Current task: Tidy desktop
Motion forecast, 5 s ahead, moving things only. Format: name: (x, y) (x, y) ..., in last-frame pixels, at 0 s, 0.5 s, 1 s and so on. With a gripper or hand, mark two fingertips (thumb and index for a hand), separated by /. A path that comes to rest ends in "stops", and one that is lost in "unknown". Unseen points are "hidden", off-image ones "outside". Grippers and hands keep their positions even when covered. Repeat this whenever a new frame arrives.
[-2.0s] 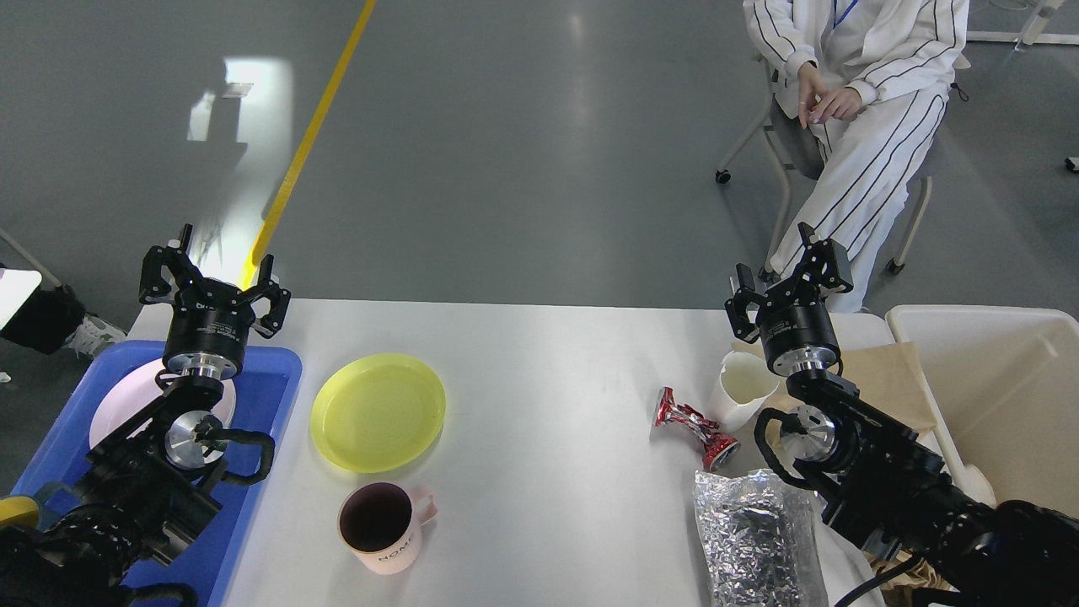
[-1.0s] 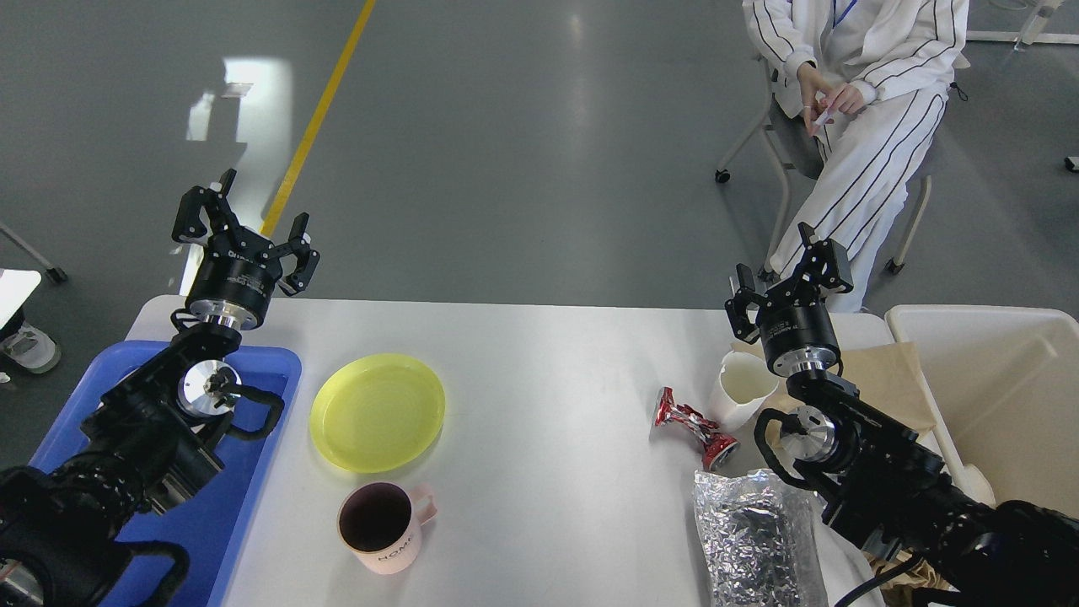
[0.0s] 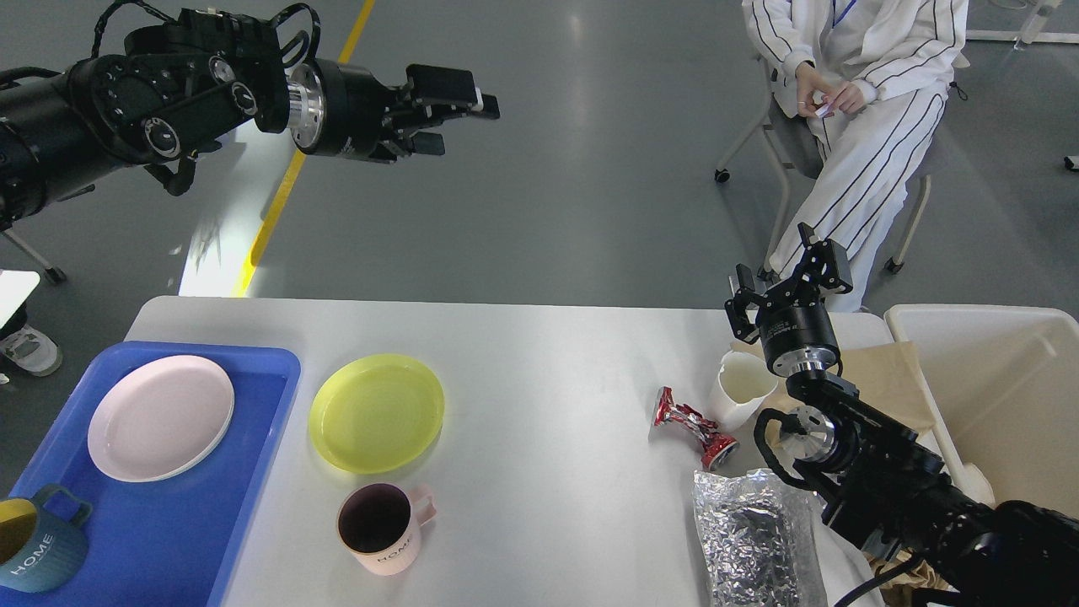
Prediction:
pink HOME mug: (384, 526) (384, 526) (384, 526) (384, 526) (384, 526) (384, 526) (384, 526) (385, 529) (389, 539) (388, 532) (352, 472)
seated person's left hand: (824, 93)/(813, 115) (826, 92)/(815, 113) (823, 96)/(807, 125) (821, 101)/(804, 132) (821, 101)/(806, 136) (816, 105)/(801, 133) (816, 104)/(799, 132) (812, 97)/(795, 119) stops
seated person's right hand: (826, 94)/(821, 110) (828, 95)/(823, 111) (826, 98)/(814, 119) (826, 107)/(813, 133) (826, 108)/(811, 139) (821, 110)/(807, 132) (818, 110)/(798, 137) (818, 102)/(807, 120) (818, 100)/(811, 115) (819, 102)/(811, 120) (819, 105)/(810, 125)
robot's left gripper: (491, 175)/(433, 195) (432, 206)/(362, 210) (474, 255)/(402, 253) (387, 456)/(307, 457) (369, 515)/(293, 522) (363, 515)/(289, 522) (375, 527)/(314, 537) (372, 539)/(335, 545) (359, 540)/(359, 540) (370, 547)/(370, 547) (320, 495)/(320, 495)

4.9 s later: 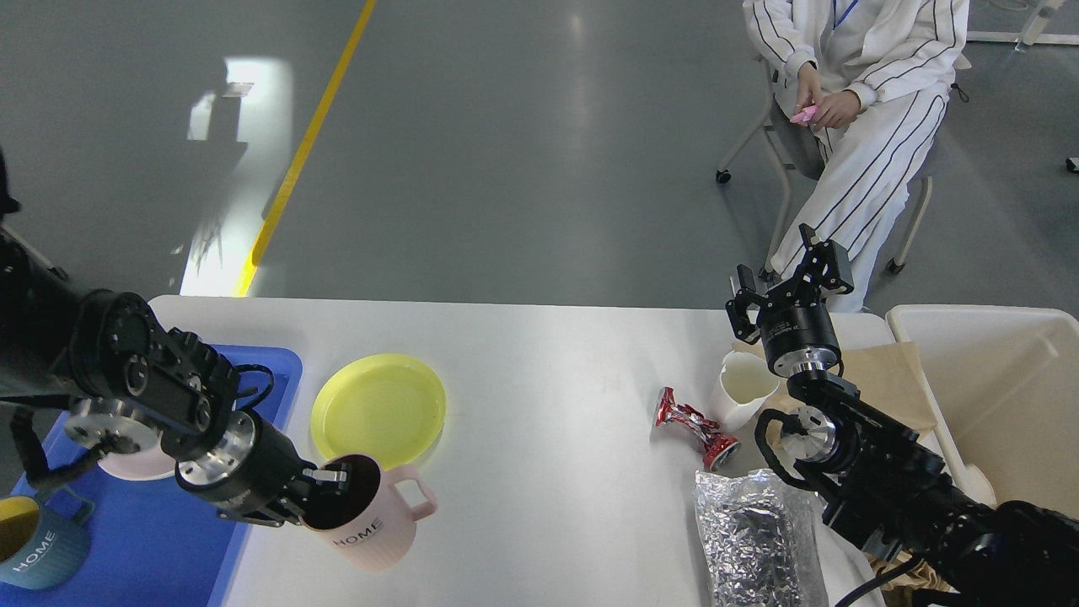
pink HOME mug: (366, 511) (306, 338) (236, 411) (179, 549) (154, 548) (135, 549) stops
robot's left gripper: (331, 521)/(331, 521) (266, 318)/(266, 318) (219, 425)/(219, 425) (148, 580)/(148, 580) (100, 581)/(100, 581) (109, 567)/(109, 567) (127, 550)/(53, 580) (109, 547)/(24, 589) (127, 405)/(49, 461) (246, 281)/(185, 328) (280, 250)/(220, 289)

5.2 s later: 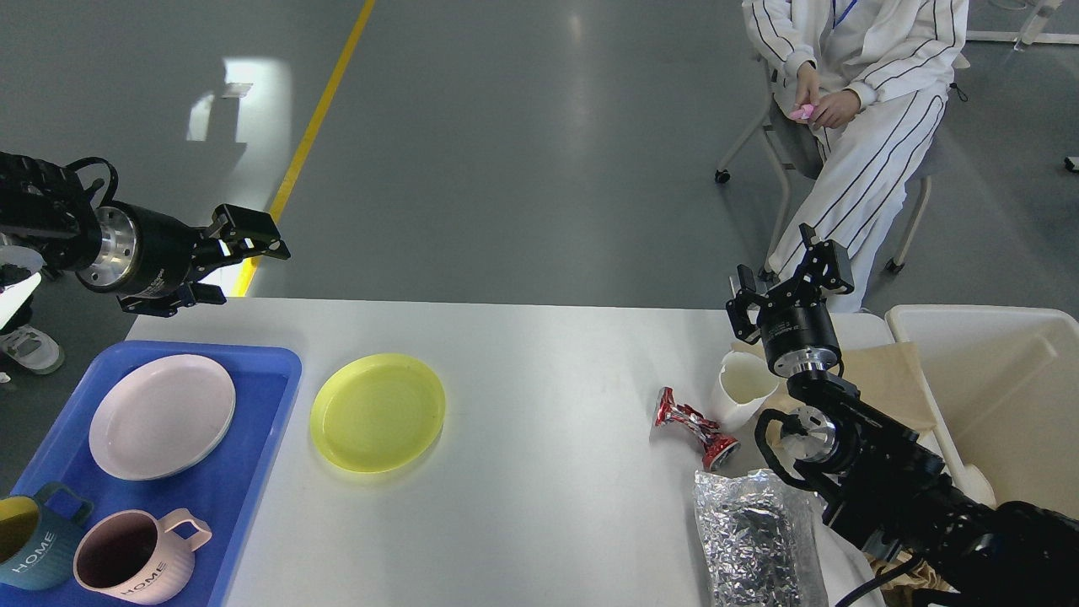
yellow plate: (378, 413) (378, 413) (378, 413) (378, 413) (378, 413) (378, 413) (378, 413) (380, 411) (386, 409) (391, 410) (347, 343)
seated person's left hand: (813, 98)/(799, 113) (818, 96)/(804, 113) (821, 89)/(811, 111) (820, 84)/(811, 106) (821, 80)/(816, 104) (824, 88)/(815, 111) (819, 89)/(810, 112) (826, 80)/(818, 105) (826, 83)/(816, 107) (816, 91)/(804, 111) (811, 89)/(799, 110)
seated person's right hand: (816, 105)/(808, 123) (821, 101)/(814, 118) (828, 93)/(819, 110) (829, 89)/(821, 106) (831, 87)/(822, 105) (831, 92)/(820, 113) (826, 88)/(815, 109) (831, 81)/(819, 101) (830, 87)/(815, 102) (821, 96)/(806, 111) (814, 93)/(803, 108)
robot's left gripper: (281, 251)/(221, 291) (291, 259)/(230, 298) (296, 289)/(236, 326) (325, 357)/(264, 396) (380, 453)/(321, 491) (377, 440)/(332, 483) (353, 440)/(323, 480) (346, 446)/(333, 463) (339, 456)/(338, 458) (339, 458)/(339, 458) (289, 397)/(289, 397)

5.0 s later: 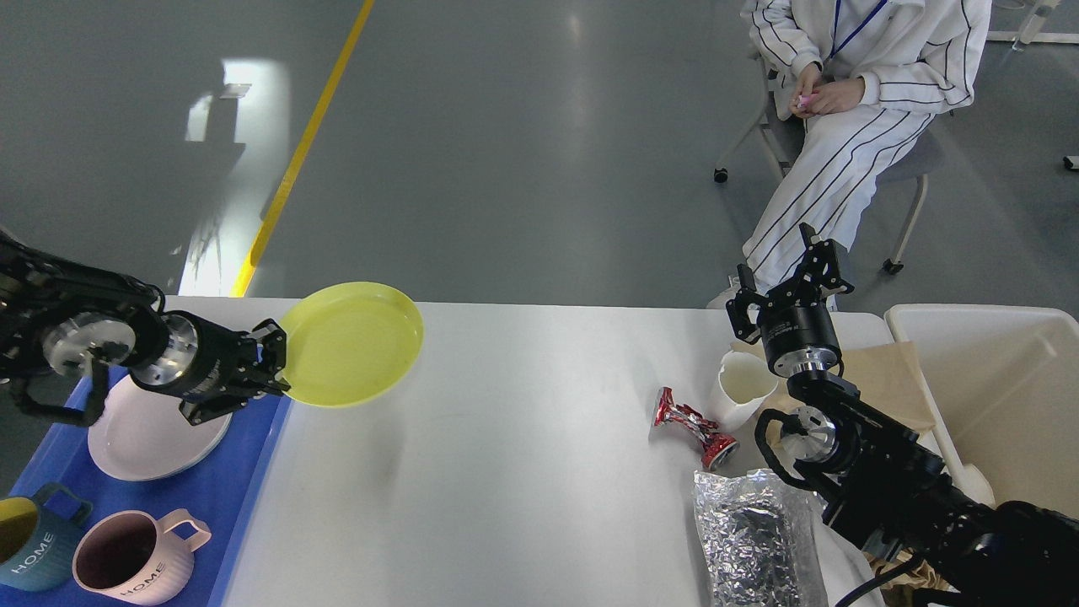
yellow plate: (347, 344) (271, 268) (166, 329) (129, 396) (150, 405) (164, 415) stops
robot's left gripper: (291, 398)/(291, 398) (169, 284)/(169, 284) (44, 399)/(44, 399) (56, 452)/(56, 452) (86, 458)/(81, 463) (108, 431)/(57, 492) (158, 355)/(126, 418) (228, 226)/(223, 294) (253, 45)/(319, 105) (291, 50)/(364, 95) (198, 37)/(267, 91)

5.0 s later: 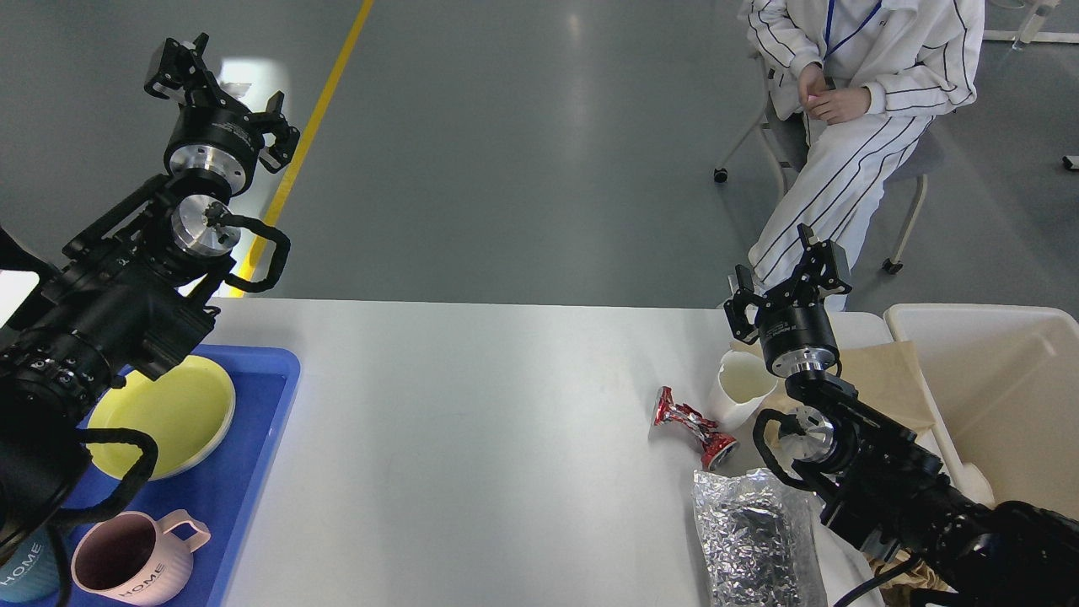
bystander's hand: outside outside outside (27, 243)/(37, 261) (27, 250)/(28, 268) (29, 251)/(22, 268) (16, 248)/(3, 265) (17, 250)/(5, 265) (21, 251)/(9, 266) stops
robot's left gripper: (199, 37)/(267, 91) (193, 23)/(258, 83) (234, 113)/(289, 165) (258, 207)/(307, 253) (233, 197)/(285, 240) (255, 188)/(301, 236) (245, 189)/(295, 237) (237, 194)/(287, 242) (201, 200)/(268, 235) stops

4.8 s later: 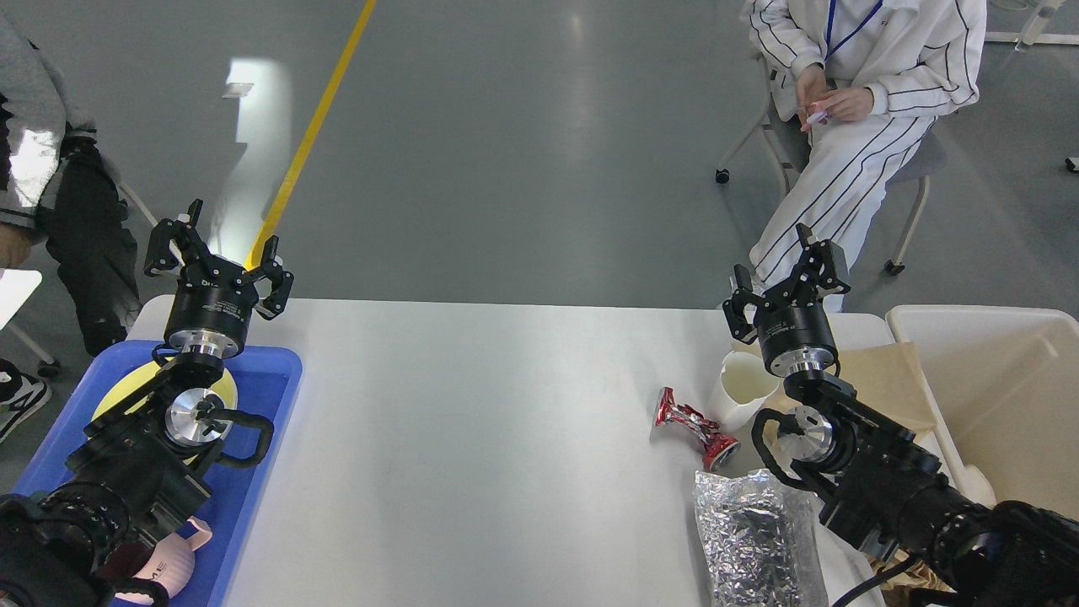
robot's right gripper: (794, 222)/(738, 260) (794, 222)/(739, 260) (799, 219)/(743, 257) (818, 109)/(755, 154) (969, 17)/(882, 63) outside/(847, 30) outside/(757, 29) (621, 81)/(662, 113) (532, 134)/(584, 152) (541, 188)/(594, 199) (567, 276)/(618, 290)

